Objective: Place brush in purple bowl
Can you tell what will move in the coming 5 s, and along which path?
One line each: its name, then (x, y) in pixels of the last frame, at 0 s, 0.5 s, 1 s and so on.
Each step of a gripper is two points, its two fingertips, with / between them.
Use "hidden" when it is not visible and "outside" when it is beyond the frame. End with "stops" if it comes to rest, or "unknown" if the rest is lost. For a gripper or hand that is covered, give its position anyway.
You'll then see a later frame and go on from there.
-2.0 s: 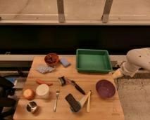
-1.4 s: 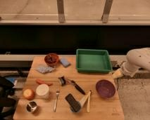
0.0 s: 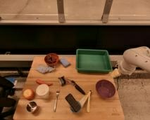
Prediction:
robot's right gripper: (113, 77)/(130, 74) (109, 74)/(124, 69) (99, 72)/(111, 64) (92, 72)/(103, 63) (91, 73)/(102, 64) (80, 76)/(89, 66) (75, 81)/(83, 70) (72, 84)/(80, 73) (70, 88)/(78, 76) (72, 88)/(78, 80) (75, 84)/(76, 83)

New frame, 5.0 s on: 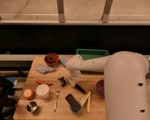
black-handled brush: (72, 85) (74, 79) (83, 73) (93, 71) (106, 77) (115, 82) (116, 89) (116, 91) (114, 93) (112, 94) (112, 98)
robot's right gripper: (75, 84)/(76, 83) (77, 78)/(78, 77) (84, 69)/(84, 69) (97, 69)/(98, 68) (112, 74)/(113, 74) (121, 84)/(122, 84) (122, 89)/(123, 89) (120, 91)/(122, 91) (119, 93)/(120, 93) (114, 95)/(119, 94) (108, 95)/(123, 92)

